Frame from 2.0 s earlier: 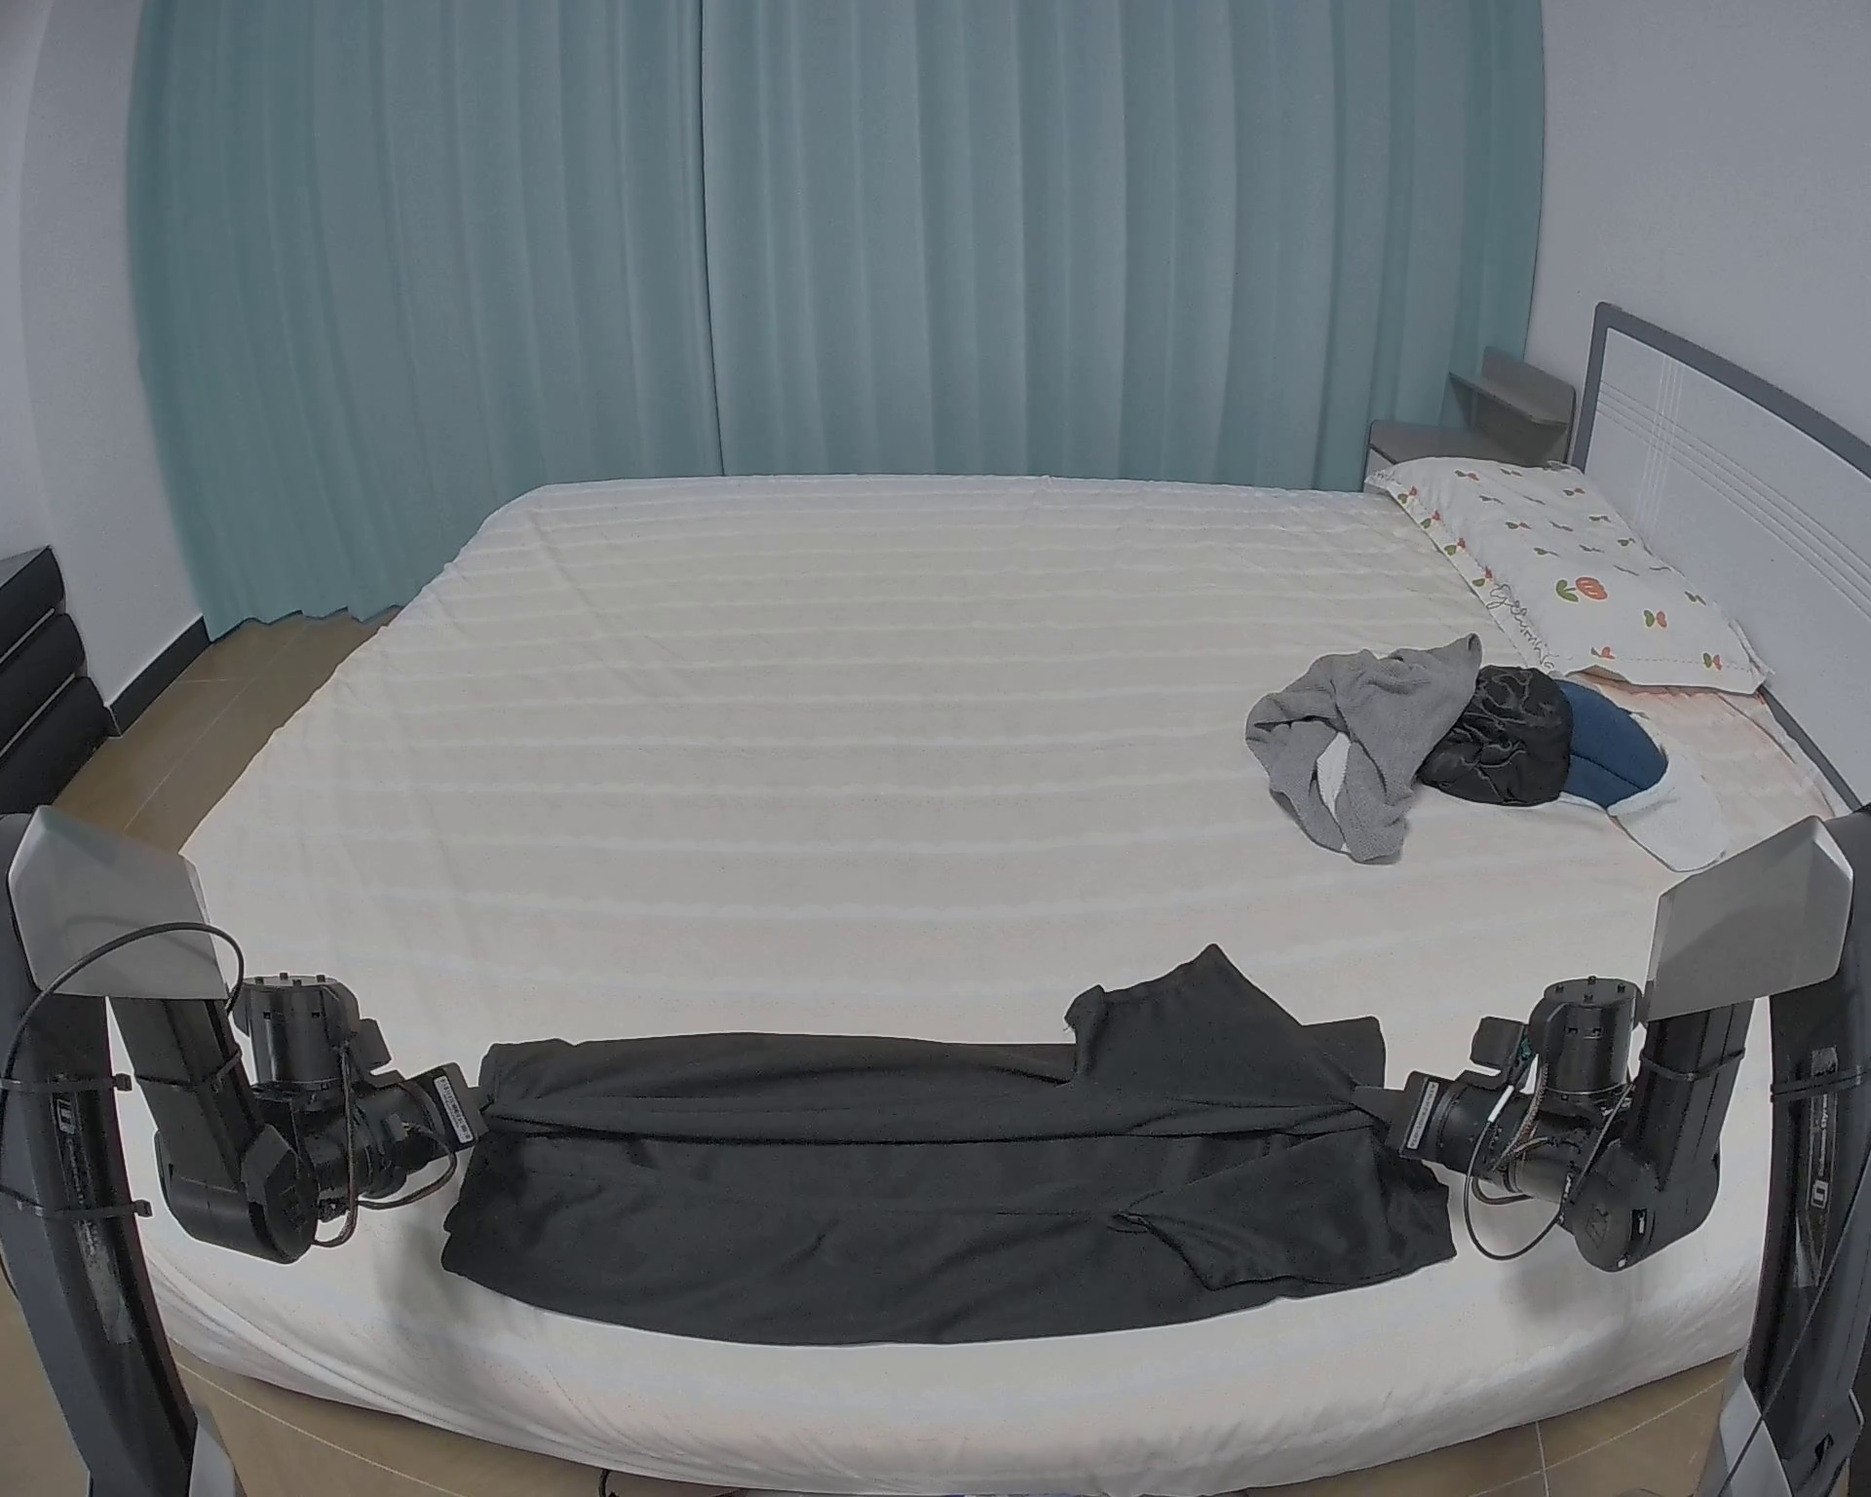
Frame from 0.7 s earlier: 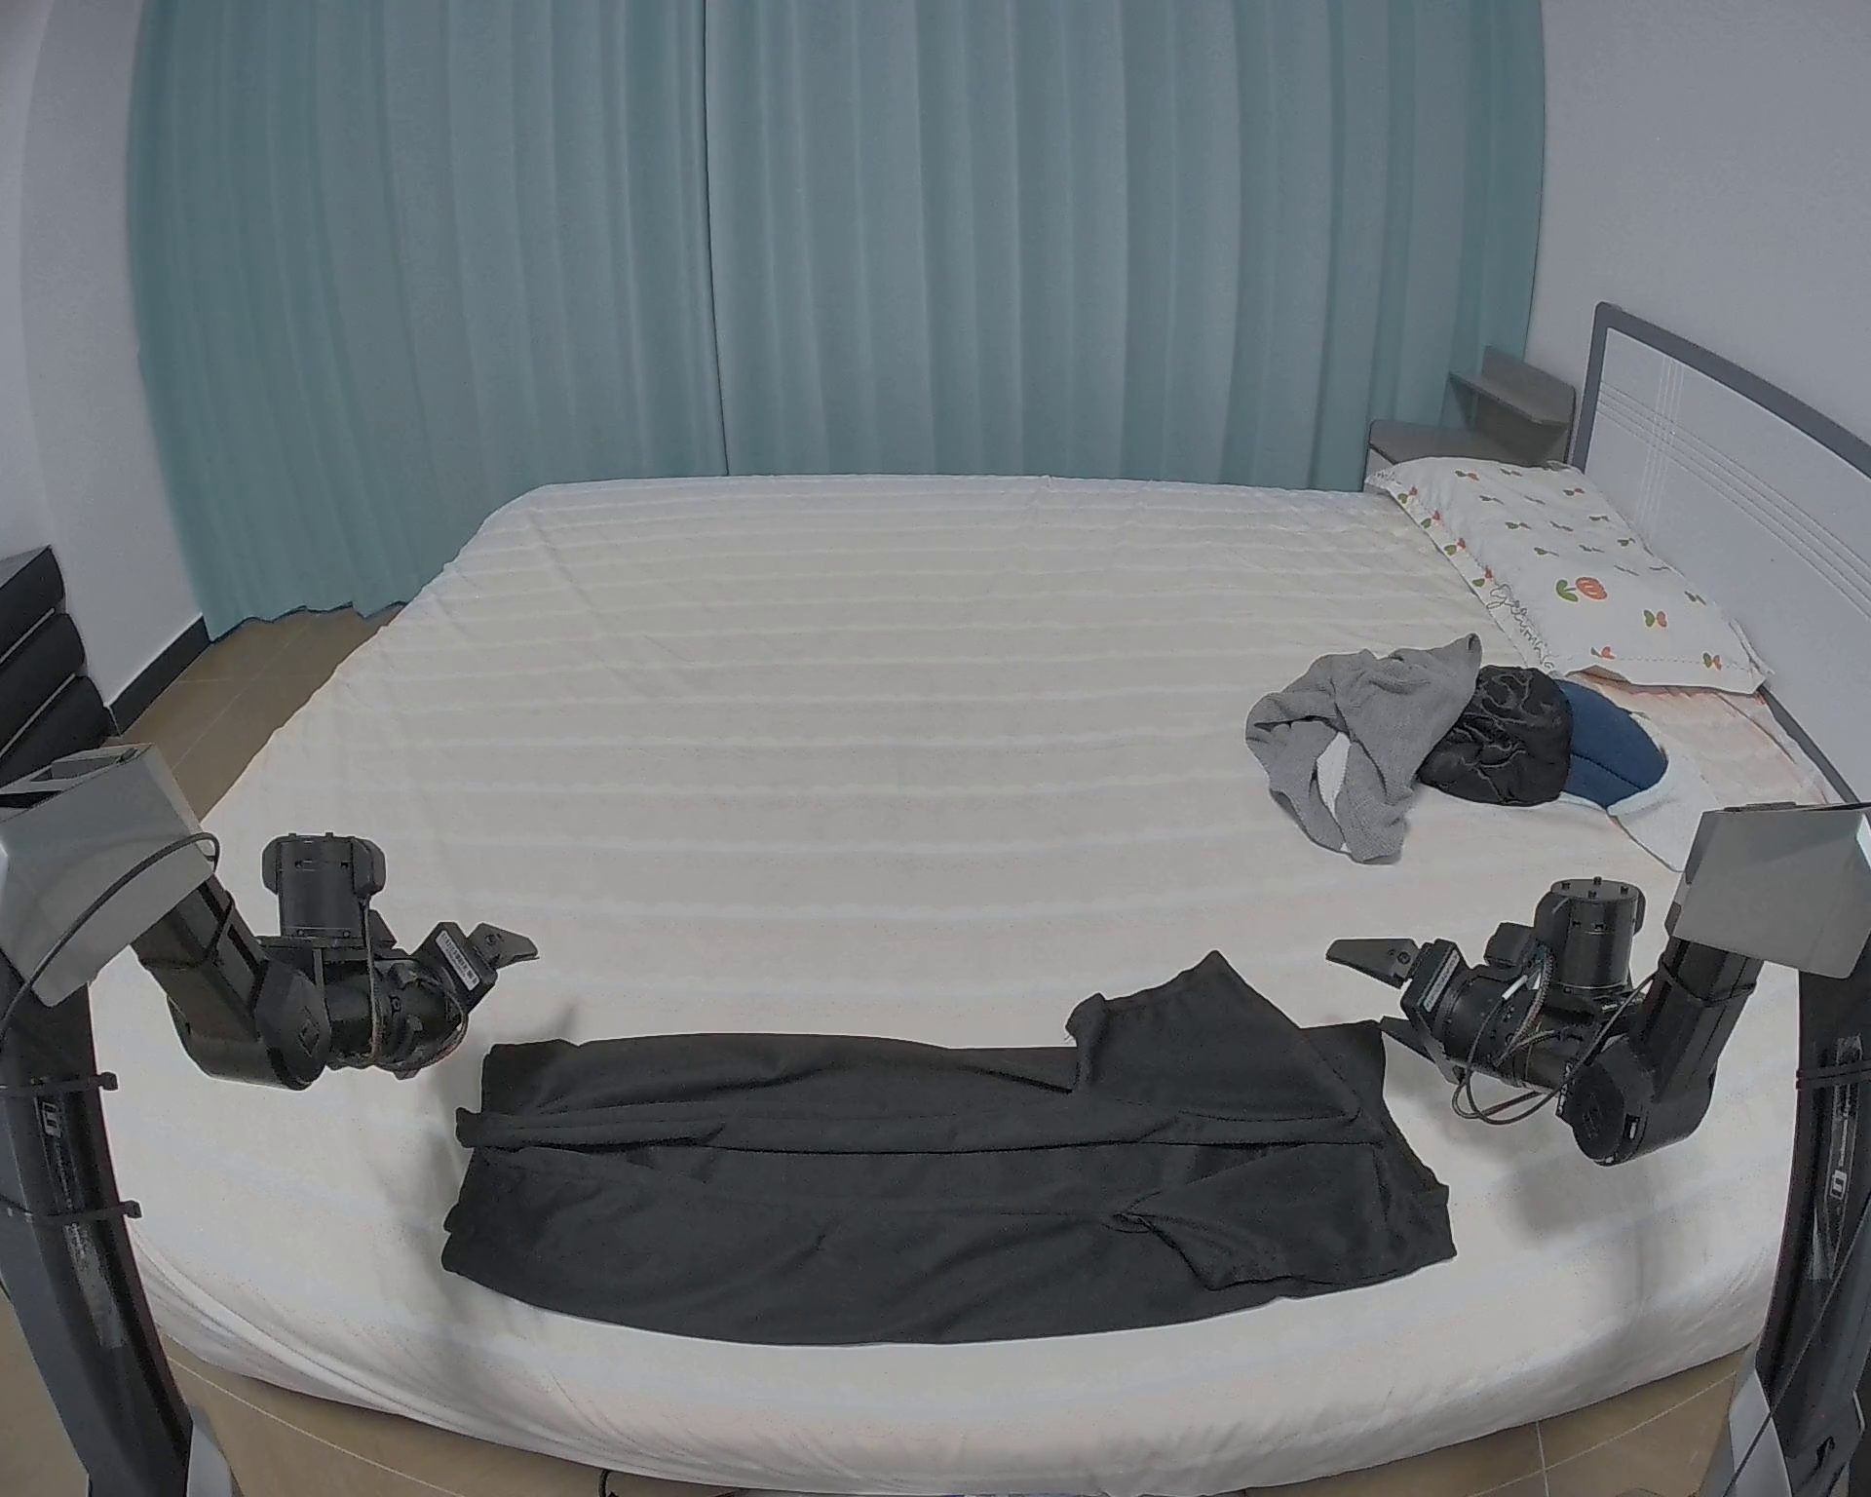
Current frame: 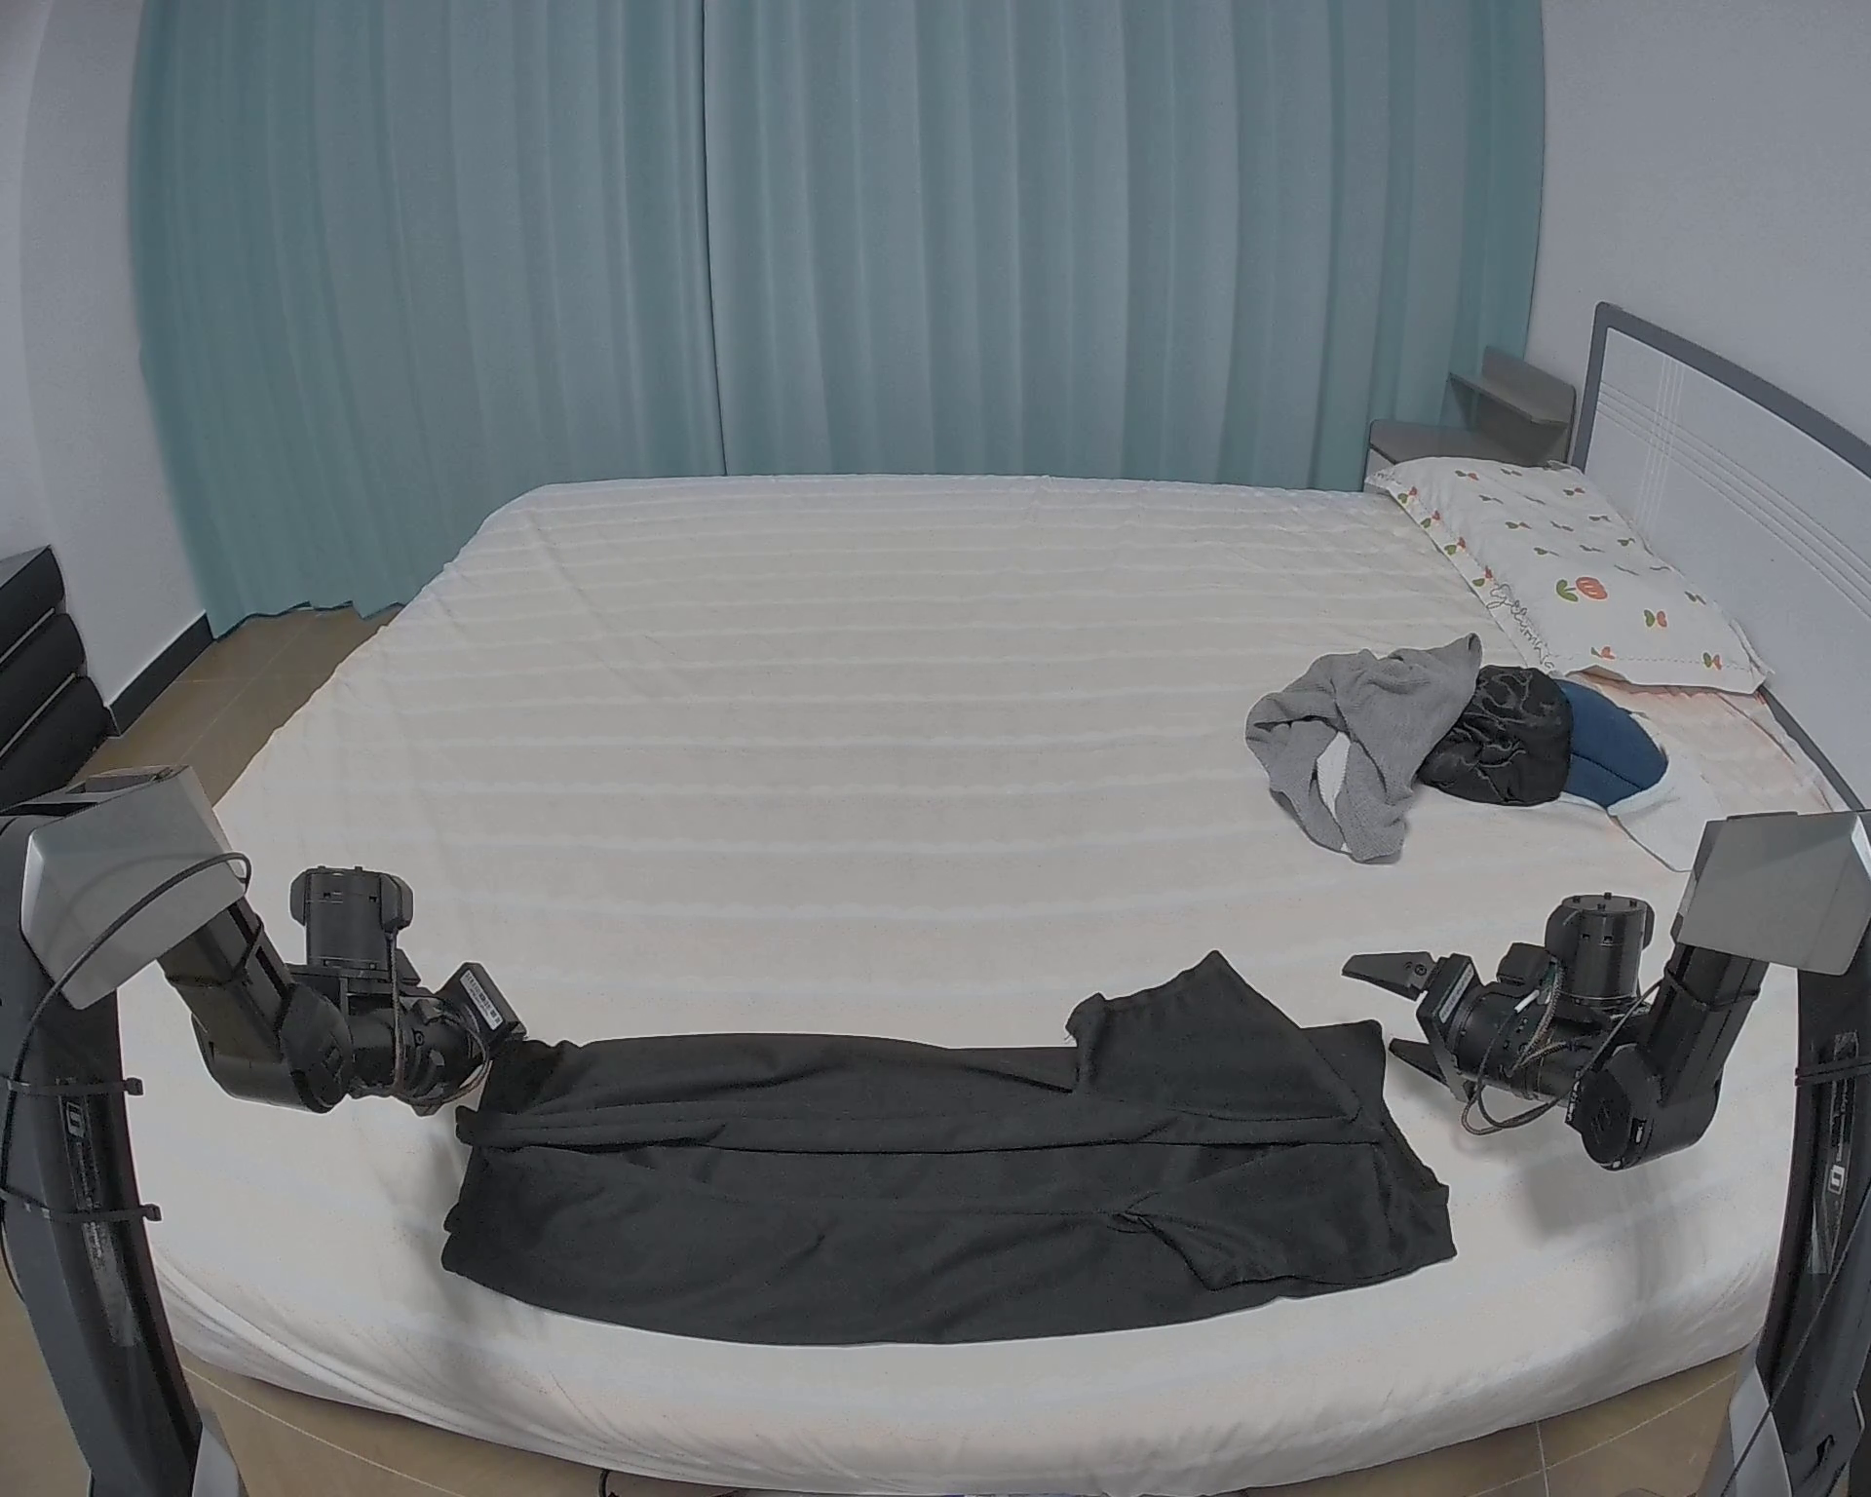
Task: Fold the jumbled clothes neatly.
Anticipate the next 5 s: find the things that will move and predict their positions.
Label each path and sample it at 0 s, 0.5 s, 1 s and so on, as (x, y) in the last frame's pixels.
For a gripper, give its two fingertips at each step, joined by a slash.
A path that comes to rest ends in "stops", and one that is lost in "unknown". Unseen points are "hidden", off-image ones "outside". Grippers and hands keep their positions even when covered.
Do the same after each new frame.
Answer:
robot's left gripper: (509, 1044)/(522, 1030) (484, 1024)/(488, 1020) (478, 1012)/(481, 1008) (476, 1018)/(479, 1013) (478, 1019)/(481, 1015) (476, 1017)/(479, 1013) (472, 1025)/(483, 1012) (446, 1057)/(509, 974) stops
robot's right gripper: (1355, 955)/(1397, 1032) (1335, 956)/(1380, 1031) (1368, 977)/(1370, 981) (1376, 984)/(1383, 996) (1329, 988)/(1376, 1045) (1369, 1000)/(1372, 1004) (1366, 995)/(1375, 1006) (1329, 933)/(1382, 999) (1277, 999)/(1345, 1043) (1304, 1031)/(1308, 1033) (1327, 1063)/(1331, 1065)

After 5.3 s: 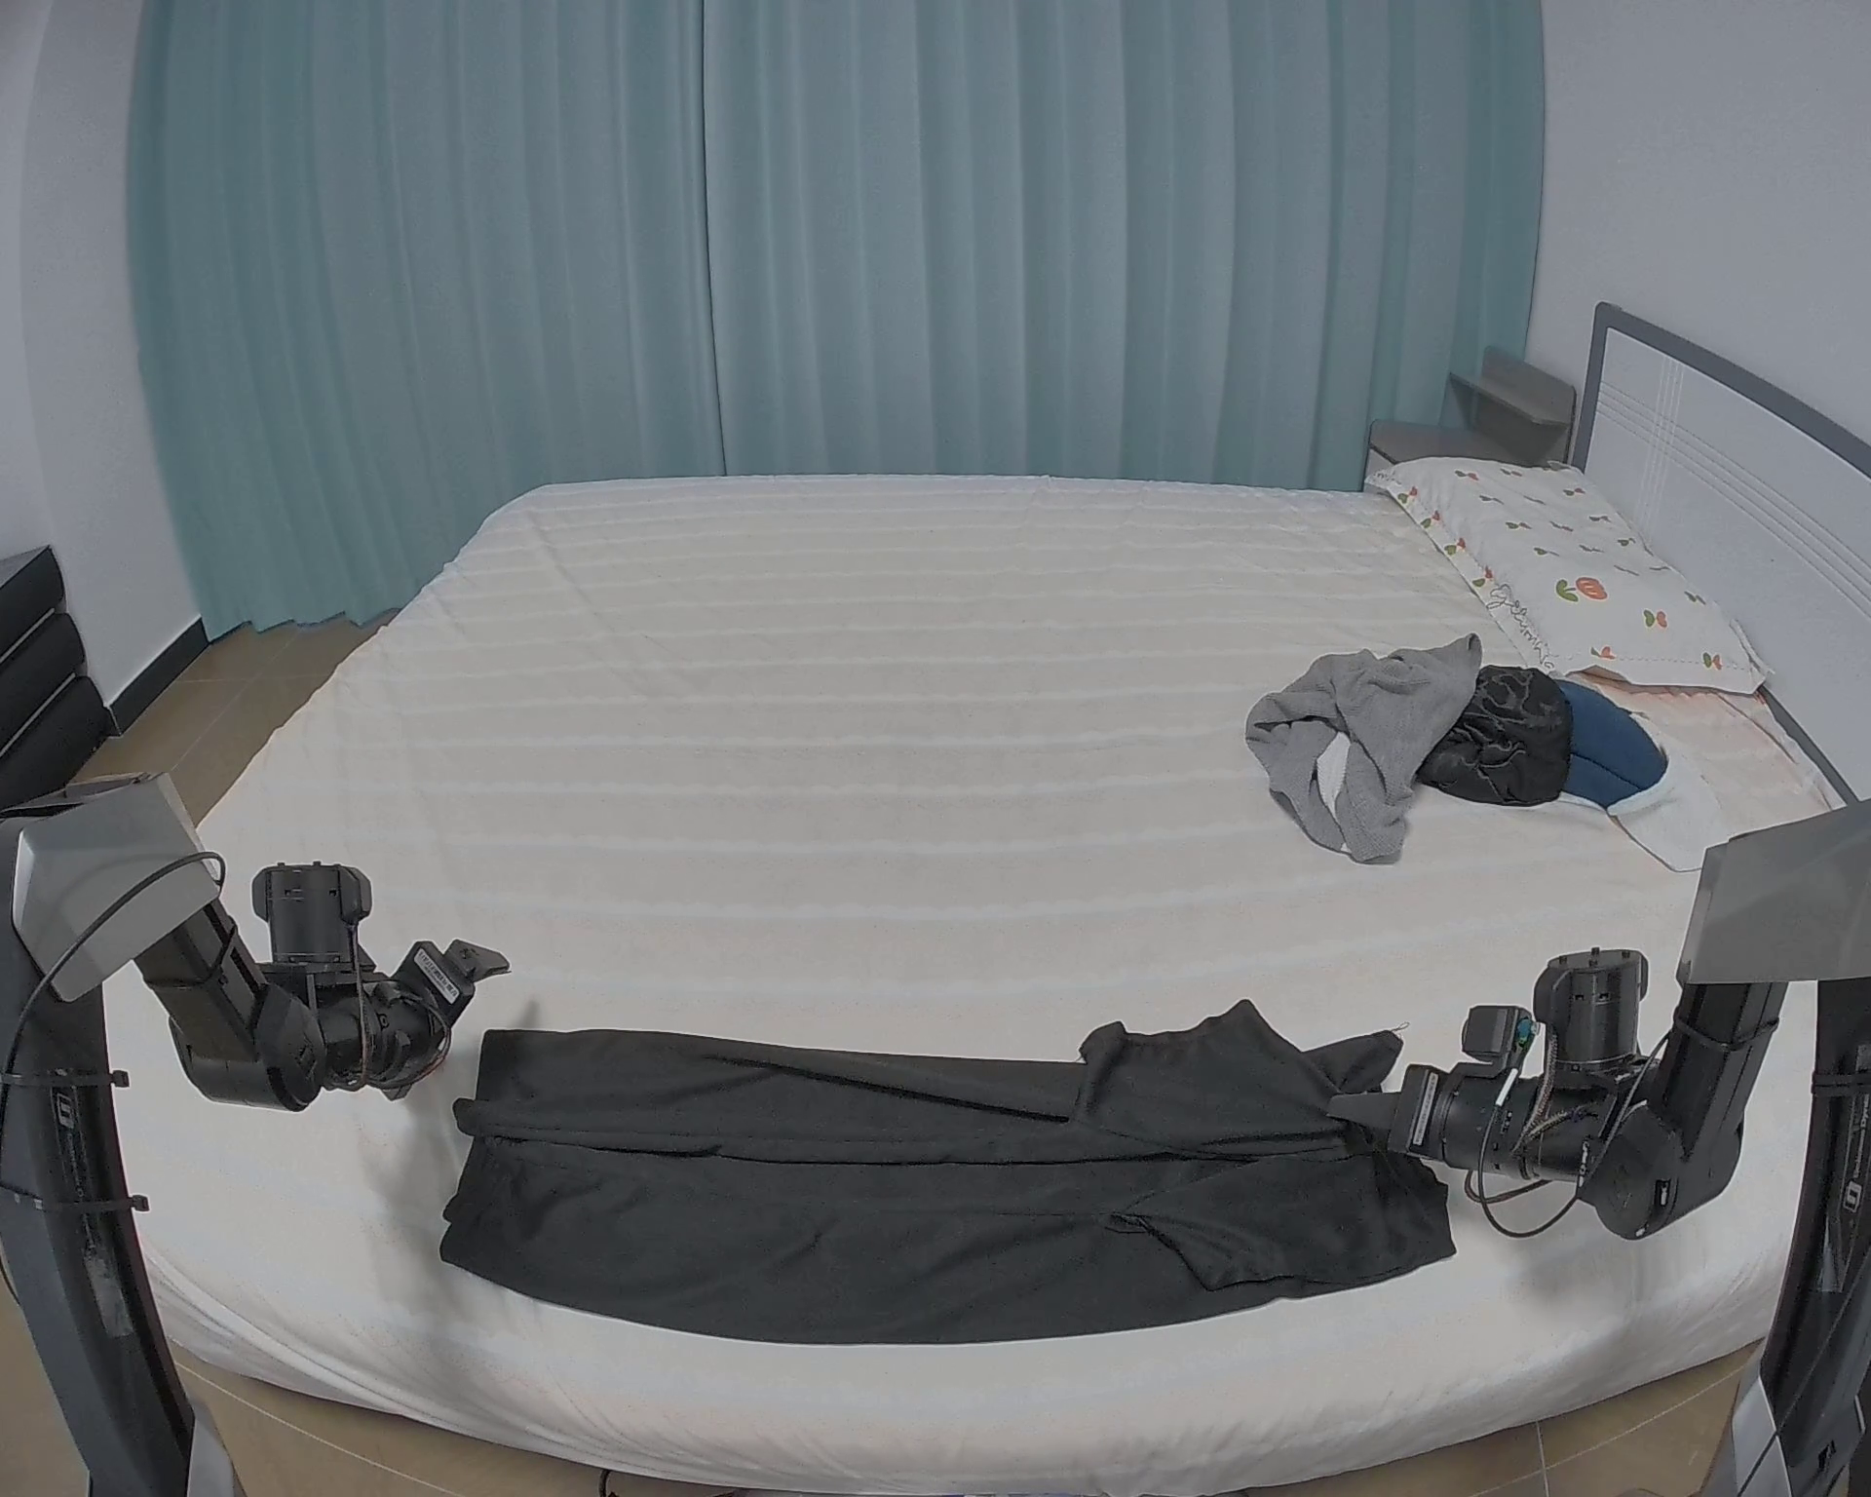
black T-shirt: (953, 1181) (953, 1184) (953, 1184) (953, 1184) (953, 1184) (953, 1184) (949, 1157) (942, 1117) (941, 1144) (944, 1159) (941, 1090)
robot's left gripper: (441, 1053)/(503, 967) (421, 1095)/(495, 1013) (450, 1124)/(520, 1062) (479, 1084)/(483, 1079) (477, 1069)/(481, 1065) (477, 1070)/(482, 1065) (473, 1062)/(478, 1058) (461, 910)/(465, 905) (460, 938)/(464, 933) (468, 980)/(473, 976) (473, 850)/(477, 844)
robot's right gripper: (1337, 1090)/(1341, 1092) (1311, 1102)/(1377, 1122) (1322, 1045)/(1398, 1103) (1294, 1064)/(1378, 1145) (1277, 1039)/(1363, 1123) (1286, 1071)/(1346, 1129) (1323, 1096)/(1328, 1100) (1350, 888)/(1353, 894) (1359, 939)/(1363, 944) (1358, 970)/(1363, 975) (1338, 825)/(1342, 830)

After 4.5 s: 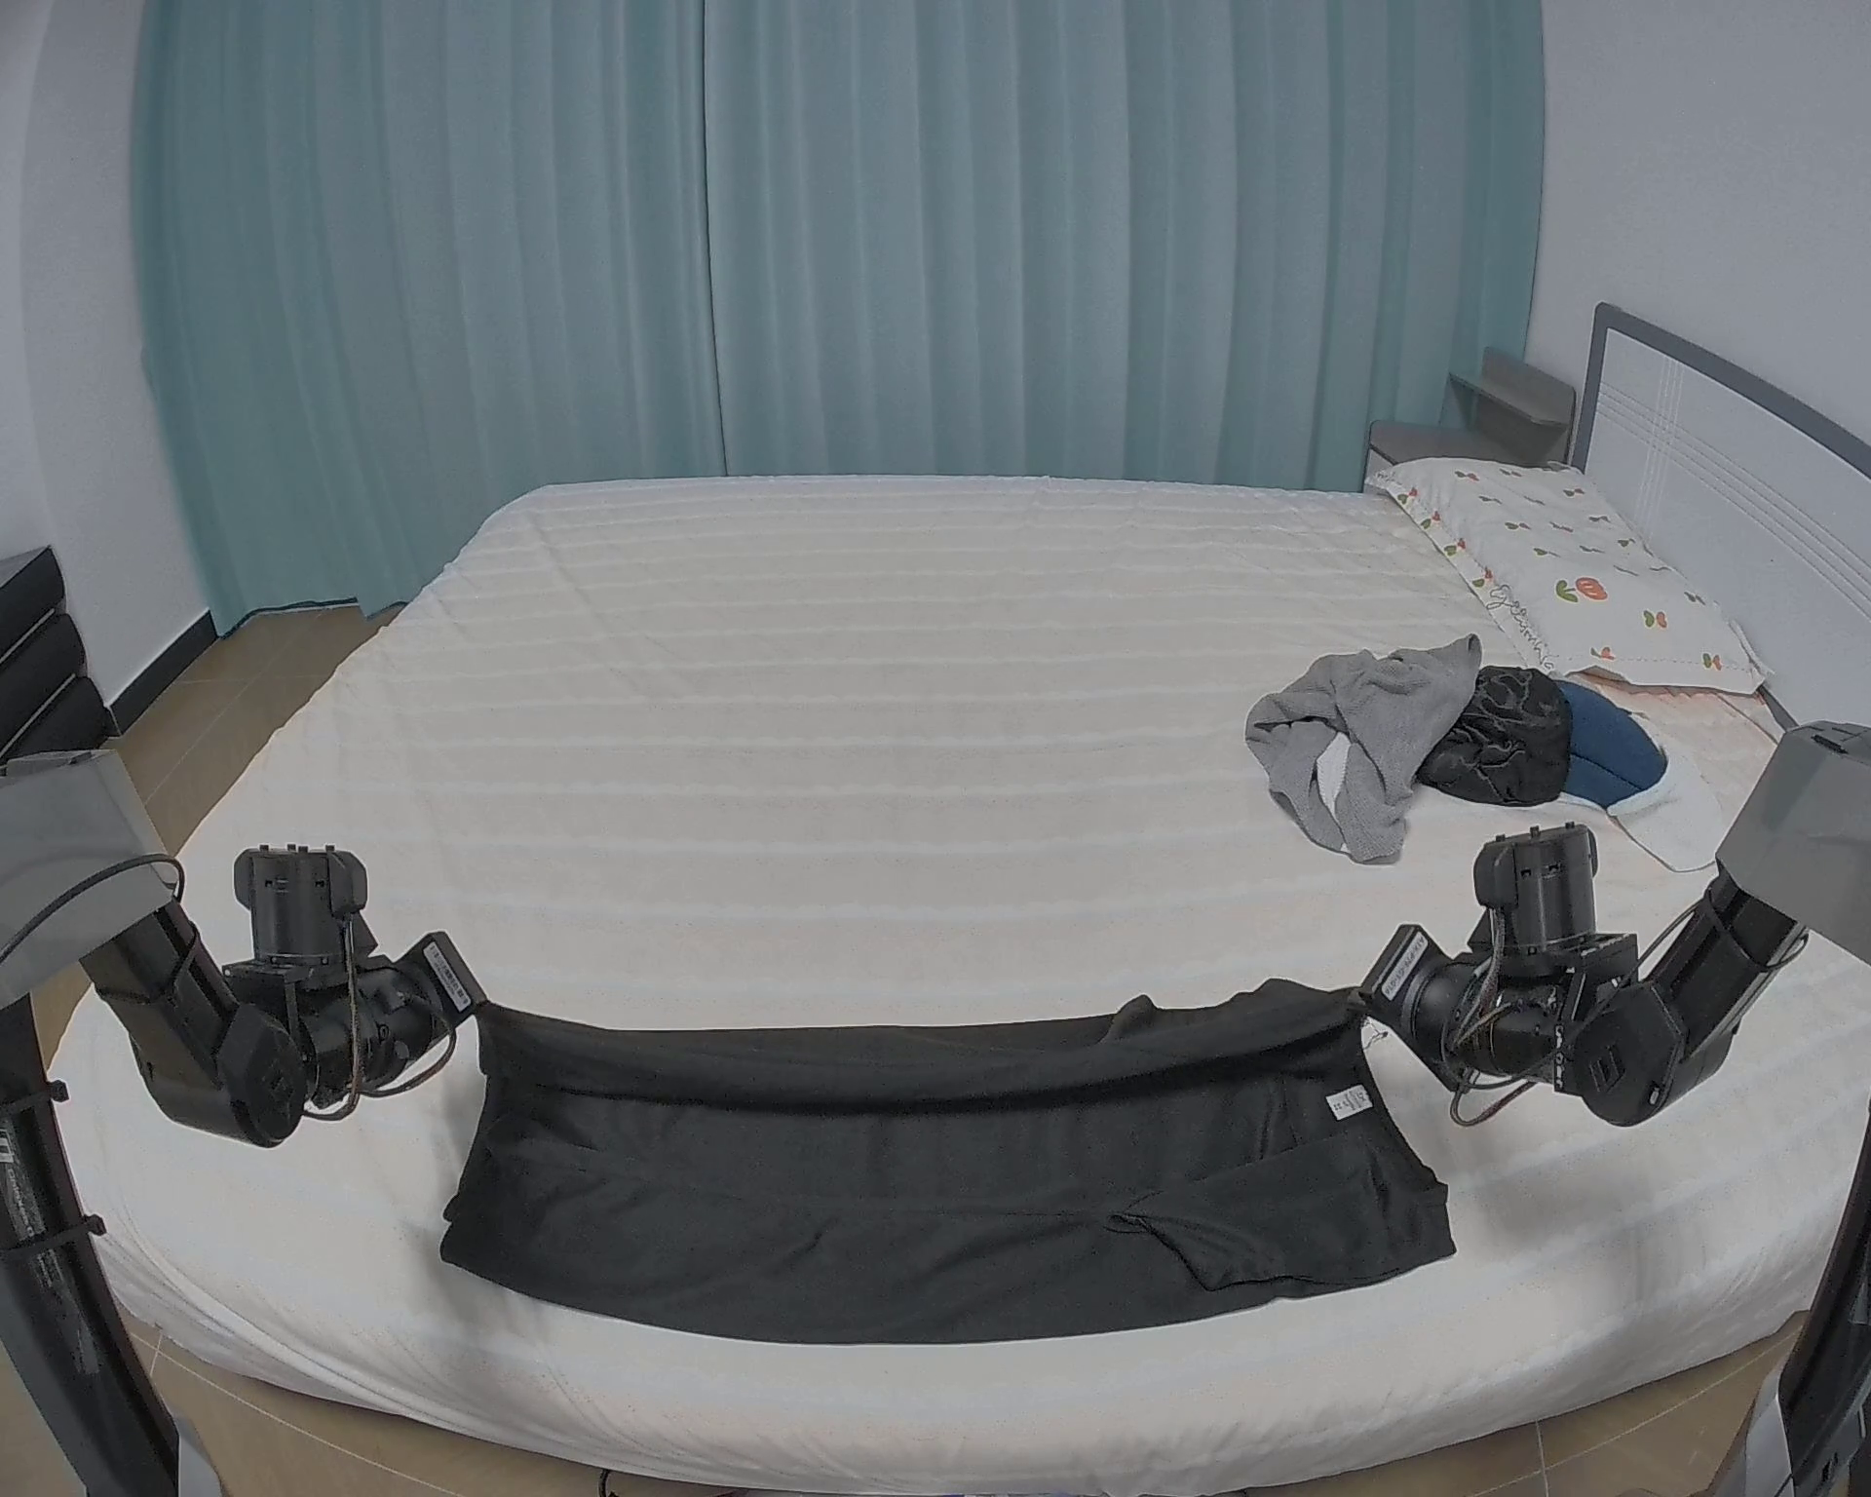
black T-shirt: (944, 1164) (941, 1088) (941, 1126) (946, 1162) stops
robot's left gripper: (468, 995)/(472, 991) (472, 849)/(476, 843) (471, 925)/(475, 920) (471, 1066)/(476, 1064) (442, 1133)/(521, 1095) (435, 1056)/(514, 981) (472, 1048)/(546, 969) (501, 1025)/(506, 1021) (488, 1025)/(492, 1021) stops
robot's right gripper: (1360, 987)/(1365, 992) (1338, 824)/(1342, 829) (1344, 898)/(1348, 903) (1348, 1058)/(1353, 1060) (1306, 1058)/(1394, 1101) (1333, 946)/(1408, 1017) (1348, 936)/(1401, 1026) (1347, 946)/(1403, 1032) (1349, 975)/(1368, 1001) (1372, 971)/(1375, 975) (1362, 943)/(1399, 1002)

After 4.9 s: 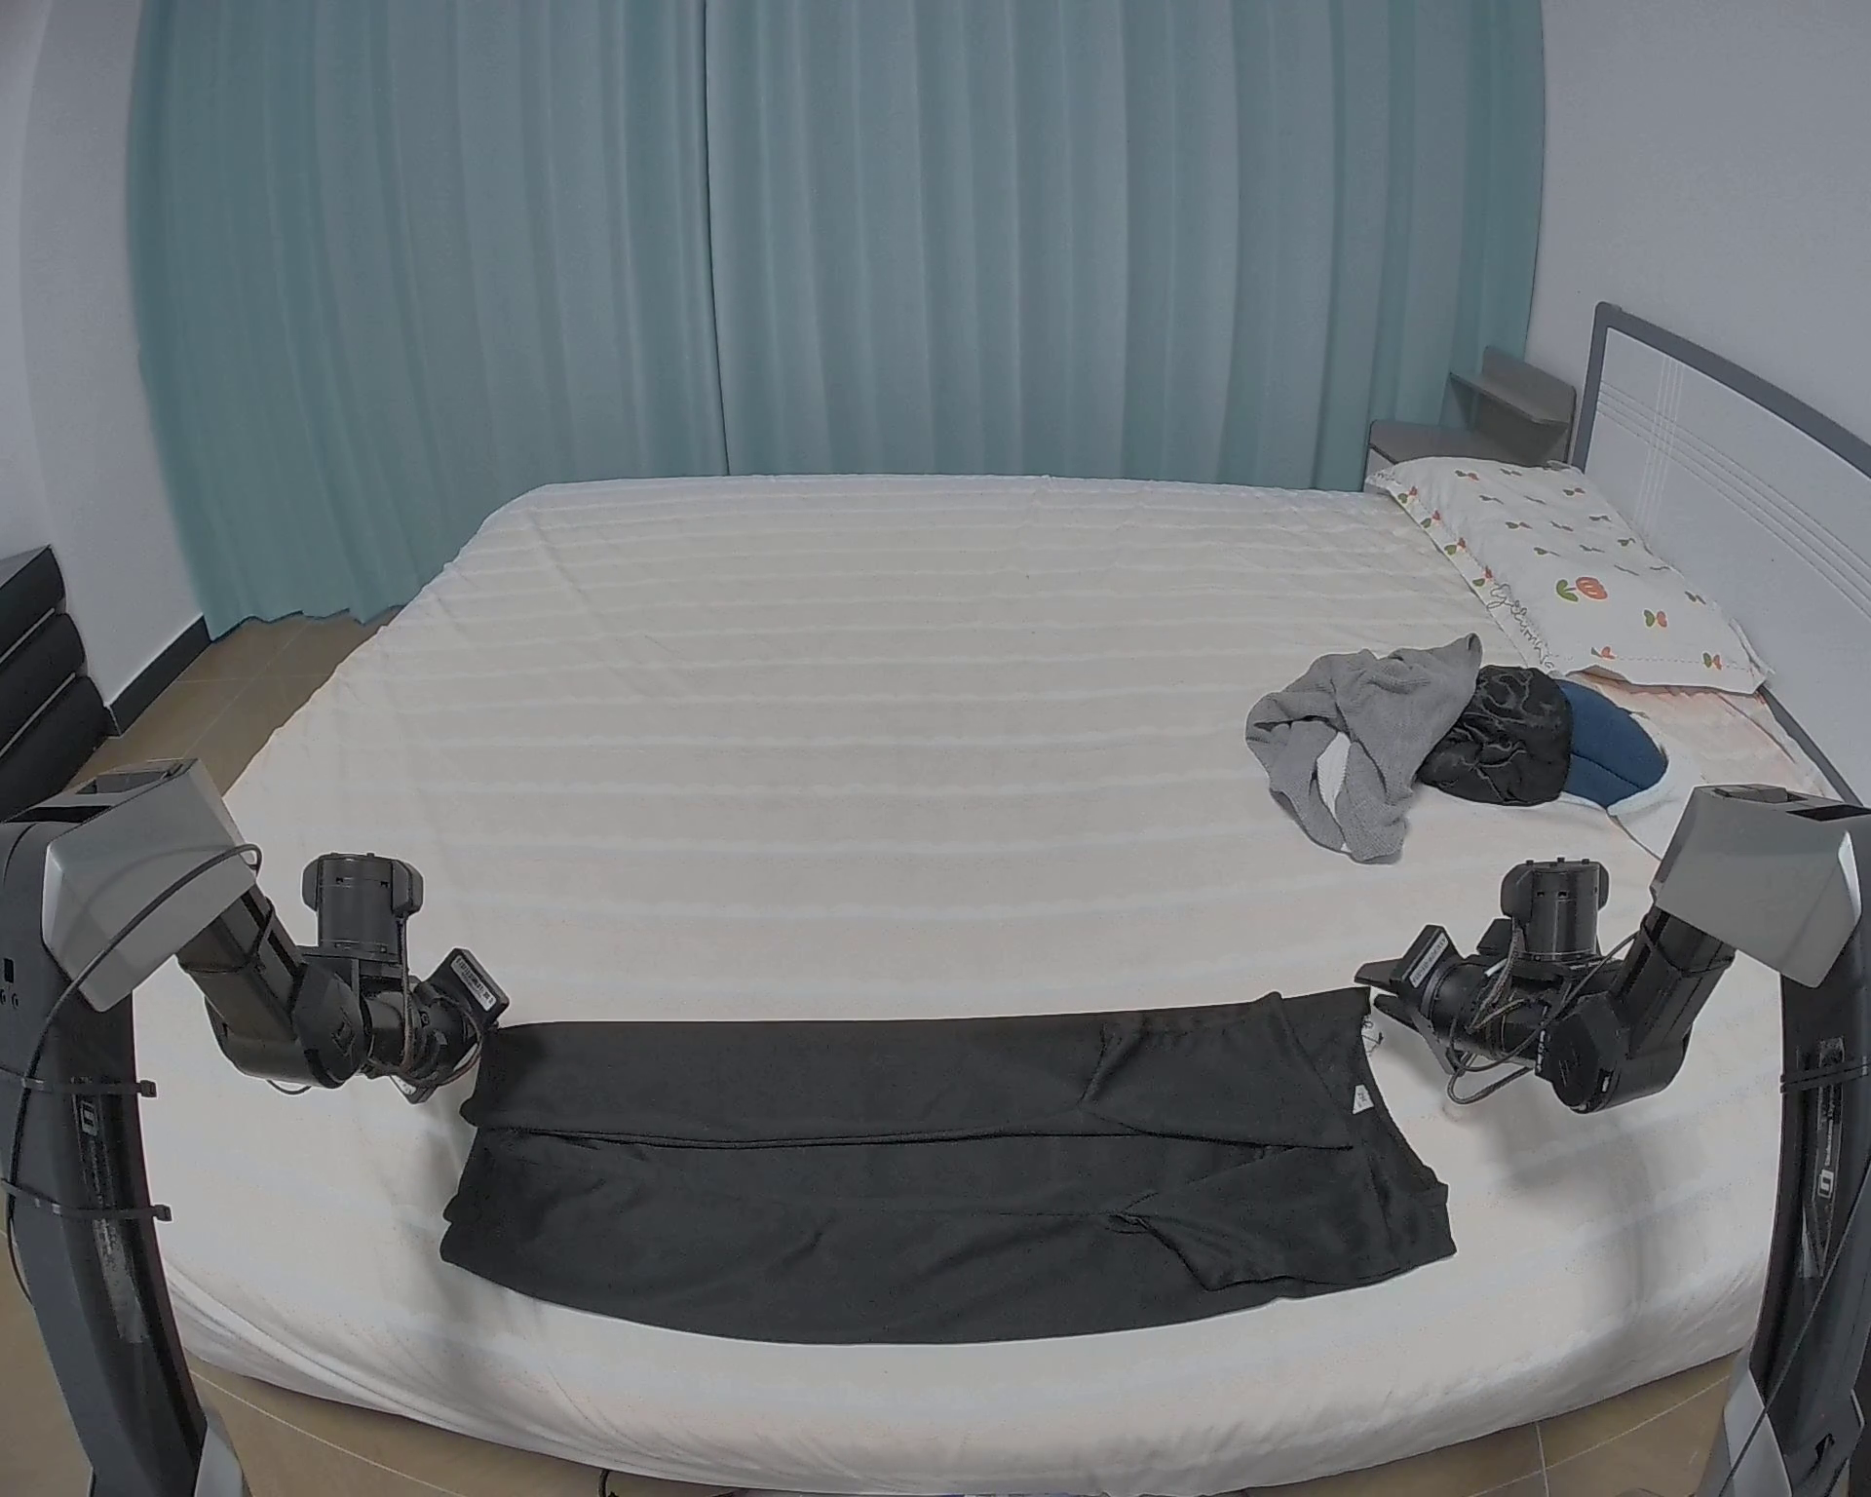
black T-shirt: (947, 1164) (947, 1164) (947, 1122) (947, 1102) stops
robot's left gripper: (488, 1029)/(492, 1024) (431, 1057)/(497, 964) (426, 1144)/(496, 1050) (449, 1177)/(526, 1095) (468, 1176)/(473, 1173) (454, 1183)/(479, 1165) (423, 1159)/(499, 1074) (420, 1142)/(493, 1055) (421, 1138)/(494, 1051) (422, 1126)/(491, 1034) (463, 1069)/(533, 979)
robot's right gripper: (1369, 963)/(1384, 986) (1372, 943)/(1423, 1032) (1369, 959)/(1419, 1048) (1357, 970)/(1408, 1058) (1357, 970)/(1409, 1059) (1350, 993)/(1406, 1074) (1320, 1033)/(1383, 1089) (1317, 1055)/(1364, 1092) (1346, 1053)/(1349, 1055) stops

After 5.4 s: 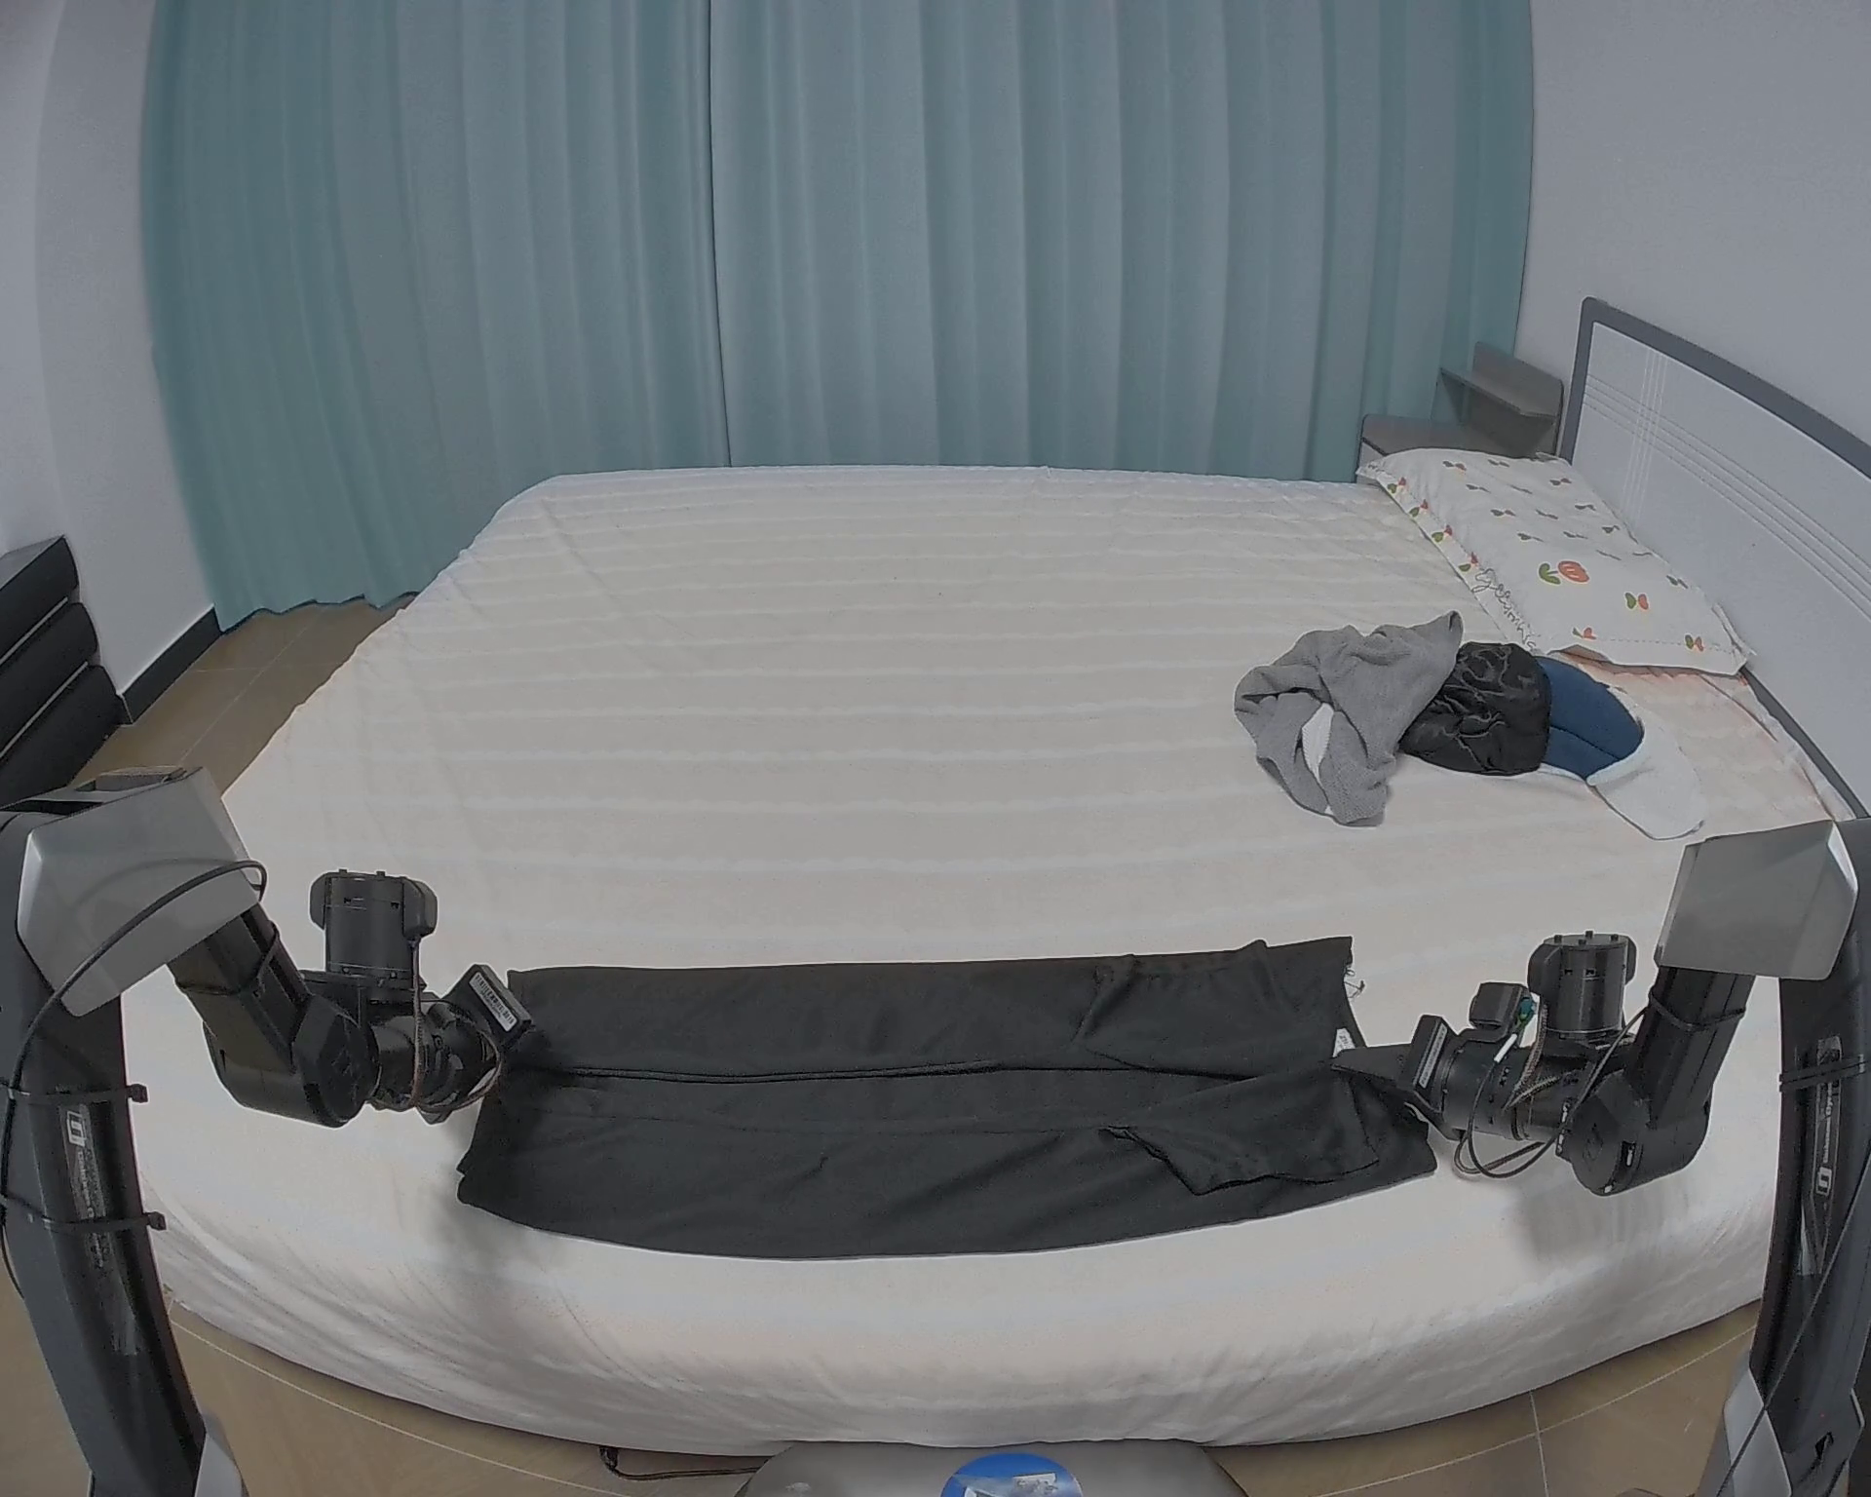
robot's left gripper: (502, 1055)/(531, 1024) (488, 1022)/(493, 1018) (484, 1053)/(510, 1036) (450, 1070)/(531, 993) (437, 1059)/(517, 980) (431, 1054)/(509, 973) (458, 1011)/(544, 948) (488, 1065)/(581, 1029) (504, 1079)/(598, 1048) (538, 1064)/(546, 1061) (536, 1053)/(543, 1050)
robot's right gripper: (1344, 1046)/(1358, 1059) (1372, 975)/(1414, 1045) (1374, 974)/(1416, 1044) (1306, 970)/(1360, 1036) (1314, 994)/(1334, 1018) (1357, 1006)/(1360, 1009) (1335, 987)/(1384, 1057) stops

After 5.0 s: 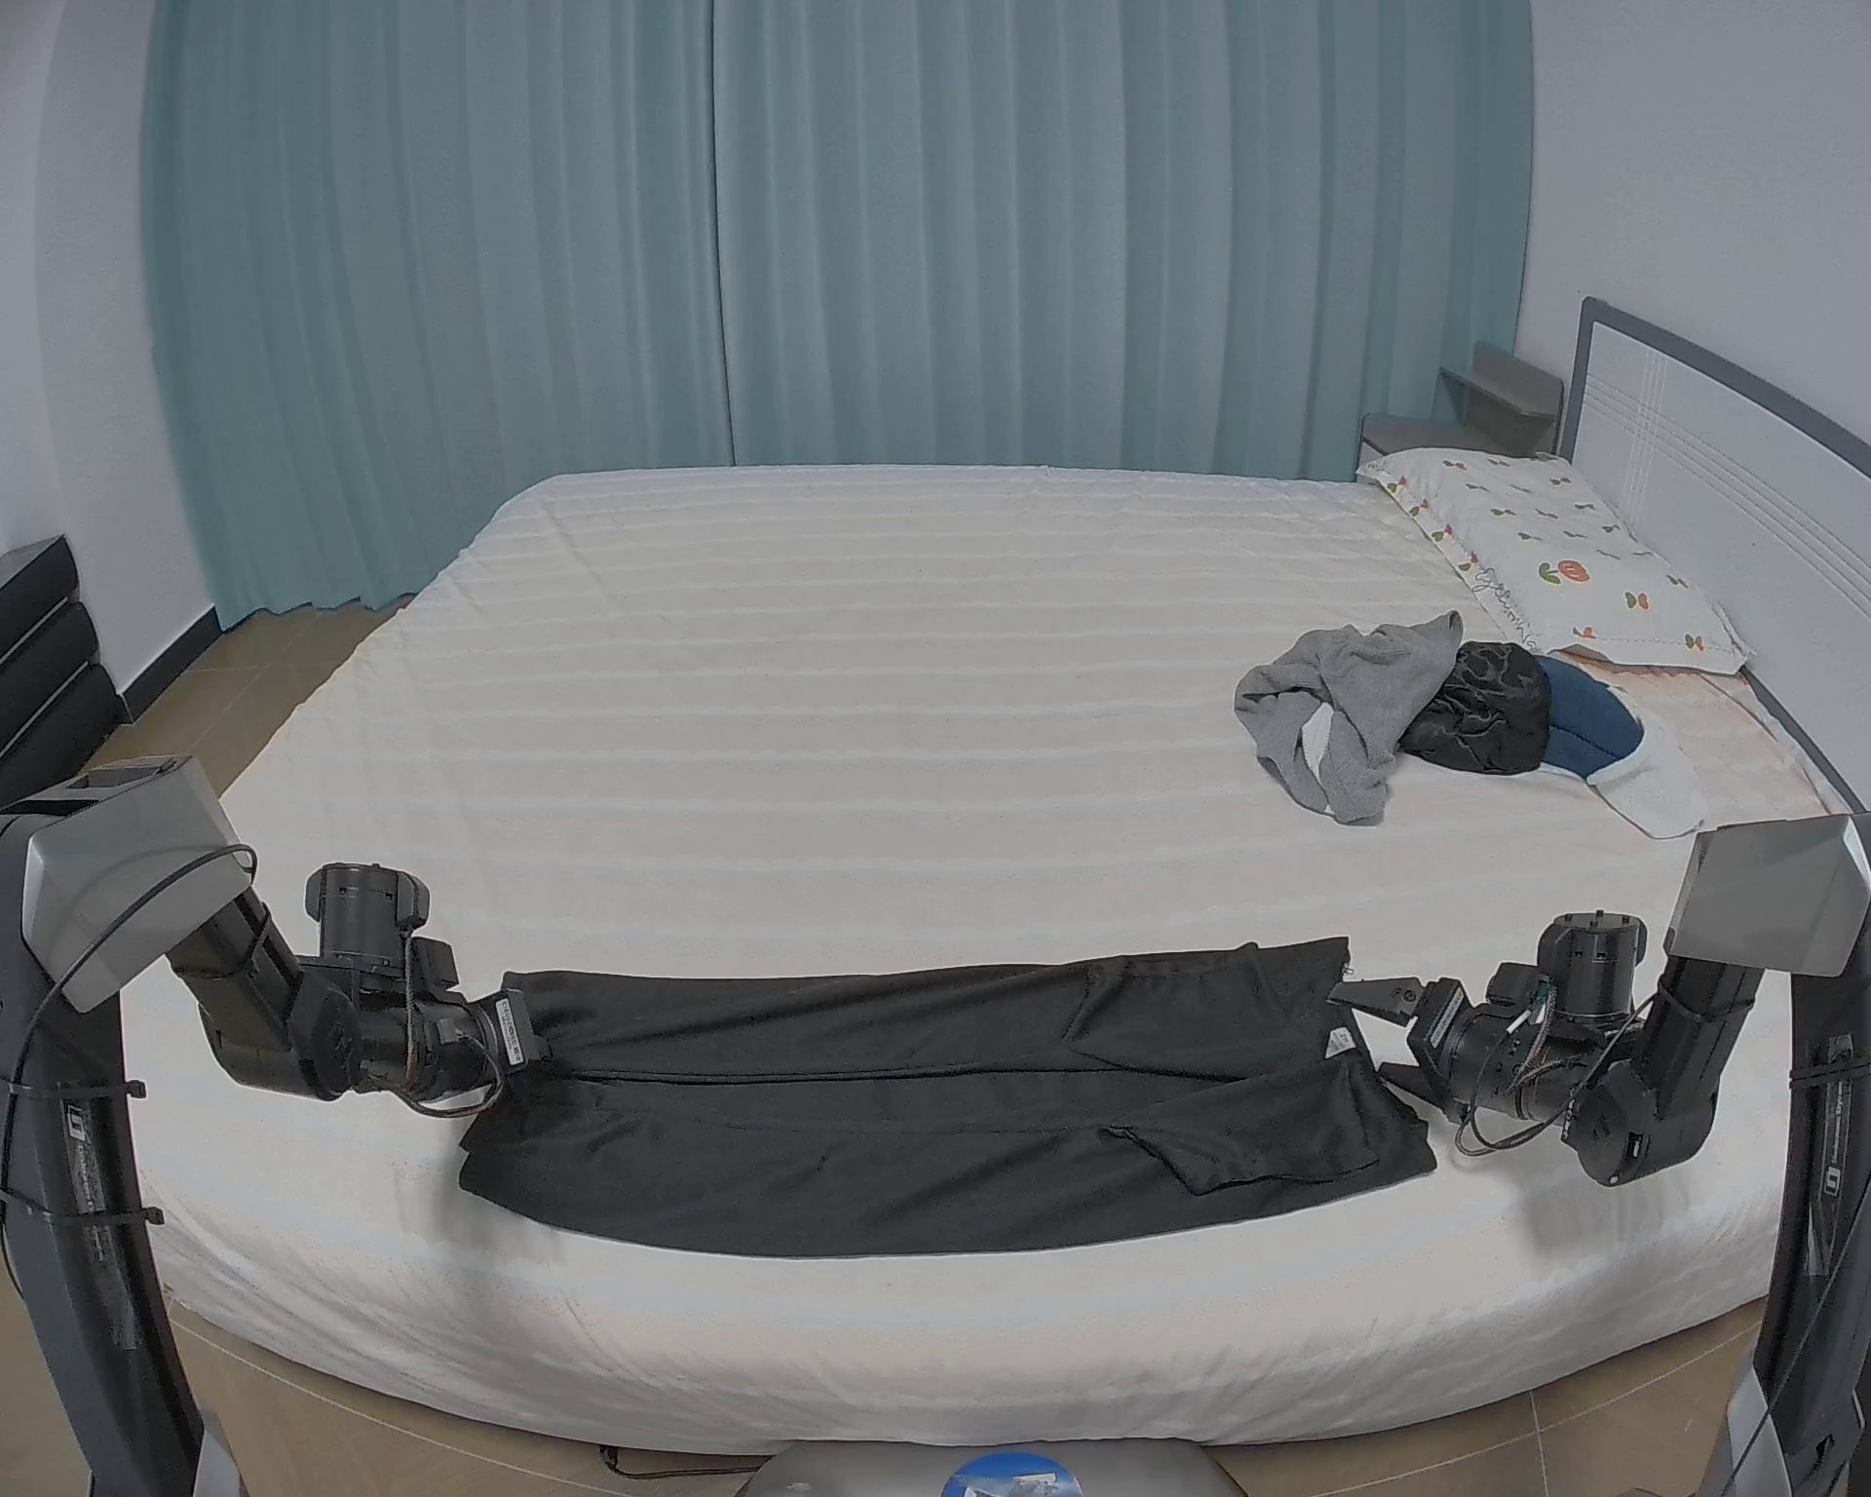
black T-shirt: (944, 1099) (944, 1056) (944, 1050) (889, 1051) (841, 1056) (804, 1065) (766, 1073) (766, 1073) (794, 1073) (886, 1075) (1014, 1072)
robot's left gripper: (536, 1053)/(543, 1050) (541, 1023)/(548, 1019) (555, 1001)/(562, 997) (590, 966)/(598, 961) (696, 937)/(705, 932) (852, 920)/(863, 916) (843, 957)/(966, 895) (767, 961)/(885, 885) (673, 1036)/(758, 931) (629, 1047)/(698, 935) (629, 1051)/(698, 940)
robot's right gripper: (1341, 982)/(1386, 1055) (1354, 961)/(1393, 1039) (1353, 961)/(1392, 1040) (1354, 961)/(1392, 1040) (1353, 961)/(1392, 1040) (1351, 963)/(1390, 1042) (1349, 964)/(1389, 1042) (1348, 967)/(1388, 1045) (1347, 969)/(1388, 1046) (1278, 986)/(1338, 1059) (1214, 995)/(1305, 1056)

